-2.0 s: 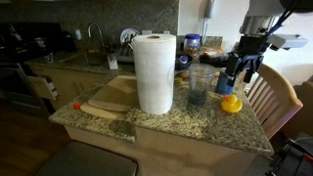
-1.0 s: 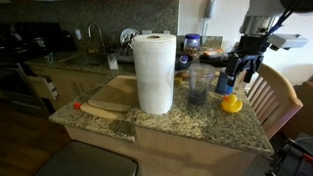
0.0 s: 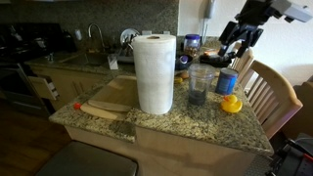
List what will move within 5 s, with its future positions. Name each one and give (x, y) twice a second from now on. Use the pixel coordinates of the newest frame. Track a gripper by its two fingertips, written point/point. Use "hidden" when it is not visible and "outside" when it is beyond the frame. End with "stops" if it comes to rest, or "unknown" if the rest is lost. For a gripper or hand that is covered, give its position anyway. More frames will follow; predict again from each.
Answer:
gripper: (237, 57)/(221, 56) (210, 34)/(193, 29) (209, 33)/(192, 29) (194, 38)/(179, 33) (193, 40)/(179, 35) (197, 54)/(183, 51) (197, 55)/(183, 54) (199, 57)/(184, 57) (191, 55)/(178, 52) (194, 57)/(180, 55) (195, 57)/(181, 57)

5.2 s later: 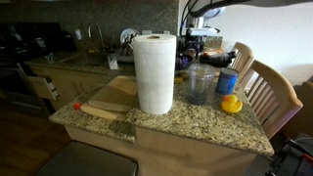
white bottle with purple cap: (181, 61) (181, 61) (181, 61) (181, 61) (181, 61) (181, 61) (181, 61) (181, 61) (181, 60) (176, 51) (181, 34)
gripper: (196, 59)/(182, 59) (197, 59)/(184, 60) (187, 50)/(174, 47) (186, 51)/(173, 48) (191, 54)/(178, 53) (190, 61)/(178, 60) (190, 60)/(177, 59) (188, 61)/(179, 60) (187, 61)/(179, 60) (180, 49)/(173, 47) (185, 31)/(177, 28)

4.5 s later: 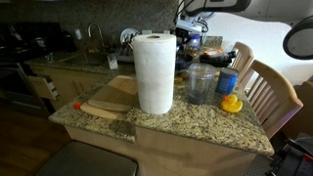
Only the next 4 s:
white bottle with purple cap: (176, 50) (182, 33) (196, 27) (195, 44) (194, 56) (196, 66) (194, 74) (190, 77) (189, 78)
gripper: (180, 48)/(172, 46) (186, 30)/(178, 27) (203, 22)/(192, 21) (201, 41)/(191, 41) (199, 56)/(189, 57) (200, 62)/(191, 63) (197, 72)/(188, 73) (190, 73)/(180, 74) (189, 74)/(175, 74)

